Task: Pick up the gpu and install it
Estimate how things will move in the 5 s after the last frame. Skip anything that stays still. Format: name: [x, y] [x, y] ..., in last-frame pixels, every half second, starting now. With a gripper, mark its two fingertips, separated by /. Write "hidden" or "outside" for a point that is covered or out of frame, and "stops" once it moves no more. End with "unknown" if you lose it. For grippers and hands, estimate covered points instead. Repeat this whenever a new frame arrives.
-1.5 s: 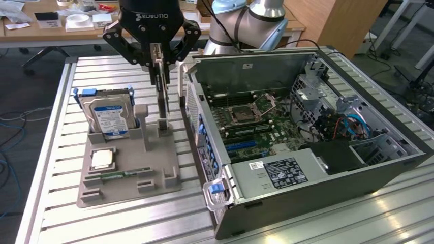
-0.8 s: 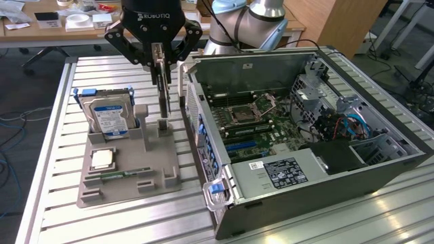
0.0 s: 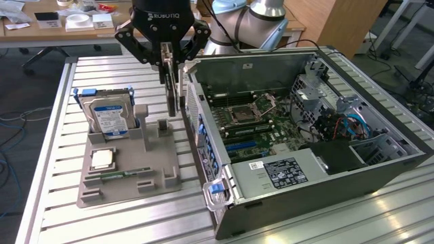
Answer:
graphics card: [171, 81] [176, 81] [182, 80] [187, 80] [193, 79] [200, 78] [207, 77] [216, 76] [222, 76] [227, 75] [232, 75]
gripper: [174, 80]/[164, 81] [179, 80]/[169, 80] [185, 79]/[175, 80] [190, 78]/[180, 79] [195, 78]/[185, 78] [201, 77]/[192, 78] [208, 76]/[199, 77] [215, 75]/[206, 76] [222, 74]/[213, 75] [227, 74]/[218, 75] [232, 73]/[224, 74]

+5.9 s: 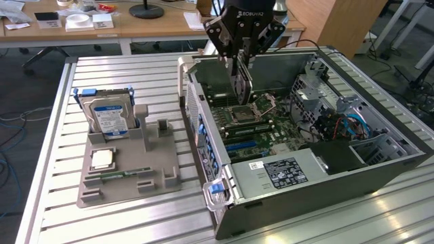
graphics card: [241, 74] [245, 73] [248, 72] [251, 72] [253, 71] [256, 71] [263, 70] [271, 69] [275, 68] [278, 68] [283, 67]
gripper: [240, 72]/[232, 73] [244, 72]/[236, 73] [247, 71]/[239, 72] [249, 71]/[240, 72] [250, 71]/[242, 72] [254, 70]/[246, 71] [260, 70]/[252, 70] [270, 68]/[262, 69] [273, 68]/[266, 68] stops

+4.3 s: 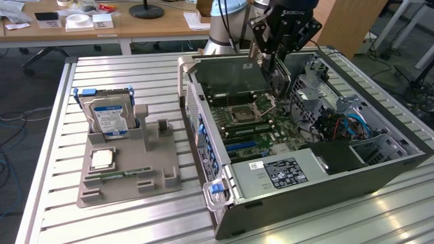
graphics card: [277, 68] [281, 67] [286, 66] [290, 66] [295, 65] [301, 64] [308, 63] [313, 62] [317, 62] stops
gripper: [275, 68]/[267, 68] [275, 67]/[268, 68] [278, 67]/[270, 68] [286, 67]/[279, 67] [294, 66]/[287, 66] [302, 65]/[295, 66] [308, 64]/[302, 65] [315, 64]/[308, 64] [319, 64]/[312, 64] [323, 63]/[316, 64] [323, 63]/[317, 64]

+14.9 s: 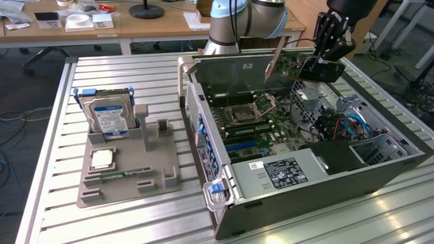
graphics card: [305, 66] [305, 67] [305, 68] [304, 69] [304, 69] [304, 70] [300, 70] [296, 71] [291, 71] stops
gripper: [312, 65]/[315, 70] [312, 65]/[315, 70] [311, 66]/[315, 71] [311, 67]/[314, 71] [312, 67]/[316, 72] [312, 67]/[316, 72] [307, 68]/[311, 72] [301, 68]/[305, 73] [296, 69]/[299, 73] stops

